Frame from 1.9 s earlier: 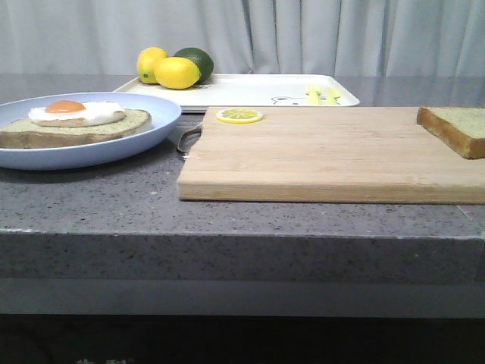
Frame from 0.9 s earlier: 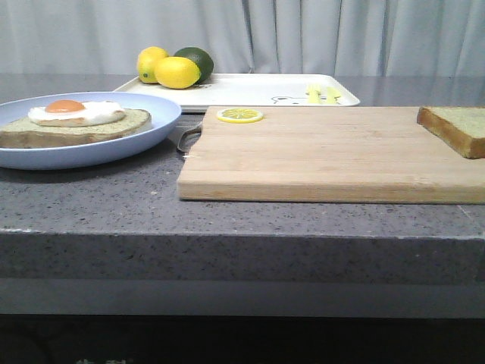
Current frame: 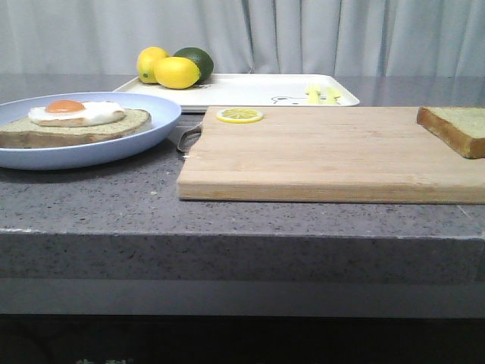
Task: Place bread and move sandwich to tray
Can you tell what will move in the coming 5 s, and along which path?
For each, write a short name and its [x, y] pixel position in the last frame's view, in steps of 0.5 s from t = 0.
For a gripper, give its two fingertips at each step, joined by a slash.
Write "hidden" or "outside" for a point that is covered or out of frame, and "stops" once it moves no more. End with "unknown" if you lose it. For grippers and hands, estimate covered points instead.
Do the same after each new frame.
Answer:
bread slice: [471, 130] [471, 130] [471, 130] [471, 130] [471, 130] [471, 130] [469, 129] [417, 87] [258, 24] [85, 38] [61, 78]
right gripper: outside outside outside outside outside outside outside outside [317, 0]/[329, 4] [131, 7]/[148, 16] [96, 44]/[117, 58]

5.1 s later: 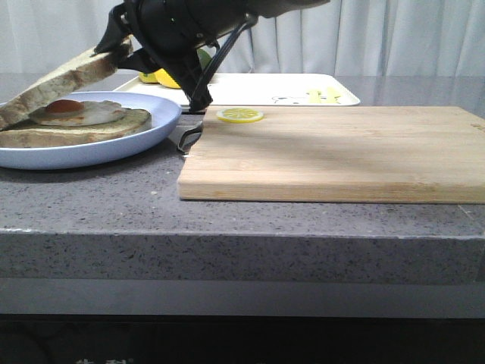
bread slice: [61, 85] [68, 91] [71, 94] [73, 97] [74, 98] [74, 98] [74, 98] [74, 98] [76, 96] [83, 92] [108, 76]
light blue plate: [70, 131] [70, 131] [70, 131] [70, 131] [70, 131] [70, 131] [70, 131] [70, 131] [70, 131] [78, 125] [104, 108]
bread slice: [73, 130] [73, 130] [73, 130] [73, 130] [73, 130] [73, 130] [73, 130] [73, 130] [73, 130] [78, 124] [101, 107]
fried egg: [77, 114] [77, 114] [77, 114] [77, 114] [77, 114] [77, 114] [77, 114] [77, 114] [77, 114] [83, 108] [107, 93]
left gripper: outside outside outside outside outside outside outside outside [9, 121]/[0, 137] [13, 112]/[5, 124] [36, 90]/[26, 99]
right gripper: [94, 52]/[115, 66] [90, 59]/[126, 91] outside outside outside outside outside outside outside outside outside

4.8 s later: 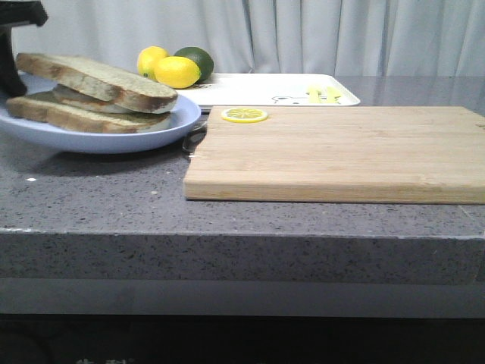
bread slice: [97, 82] [130, 66] [163, 50] [182, 59] [186, 63] stops
light blue plate: [92, 115] [126, 96] [160, 78] [179, 86] stops
bread slice: [89, 113] [124, 95] [158, 77] [179, 83] stops
fried egg: [95, 99] [129, 82] [162, 65] [181, 73] stops
left gripper: [23, 94]/[14, 105] [60, 81]/[51, 89] [97, 68]/[88, 74] [120, 63]/[102, 76] [108, 23]/[72, 41] outside outside outside outside outside outside

